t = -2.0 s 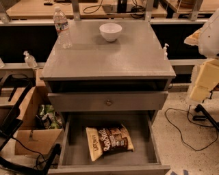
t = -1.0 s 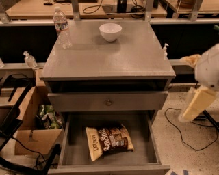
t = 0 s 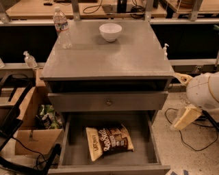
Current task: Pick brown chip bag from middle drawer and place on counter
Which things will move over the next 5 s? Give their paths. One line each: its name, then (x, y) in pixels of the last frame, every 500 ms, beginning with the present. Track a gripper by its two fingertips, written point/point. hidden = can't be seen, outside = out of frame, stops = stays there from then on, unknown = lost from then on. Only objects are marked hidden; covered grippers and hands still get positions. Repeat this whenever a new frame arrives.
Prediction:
brown chip bag: (108, 141) (108, 141) (108, 141) (108, 141) (108, 141) (108, 141) (108, 141) (108, 141) (107, 143) (103, 146) (102, 146)
robot gripper: (173, 74)/(173, 128) (160, 90)/(159, 138) (152, 100)/(150, 144) (145, 107)/(144, 148) (139, 114)/(139, 152) (136, 114)/(136, 152) (129, 116)/(129, 150) (122, 122)/(124, 149) (118, 129)/(119, 148) (114, 133)/(115, 149) (113, 135)/(114, 149)

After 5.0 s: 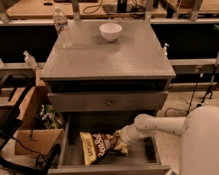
brown chip bag: (102, 146) (101, 146) (99, 146) (100, 143) (106, 127) (112, 110) (114, 103) (122, 86) (125, 71) (124, 54) (130, 22)
robot gripper: (113, 135)/(114, 149) (112, 136)/(113, 148) (111, 136)/(112, 146) (111, 134)/(113, 143) (119, 119)/(121, 129) (127, 103)/(127, 113) (129, 96)/(129, 107) (138, 77)/(137, 88) (140, 62)/(139, 71) (138, 43)/(138, 52) (145, 12)/(145, 21)

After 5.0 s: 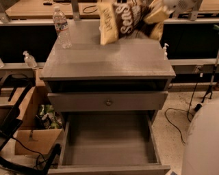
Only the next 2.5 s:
brown chip bag: (130, 22) (128, 24) (127, 27) (126, 32) (128, 44) (129, 52)
robot gripper: (145, 12)/(145, 21) (143, 14)/(143, 23) (141, 16)/(140, 25) (139, 18)/(138, 27) (138, 17)/(137, 32) (137, 17)/(136, 35)

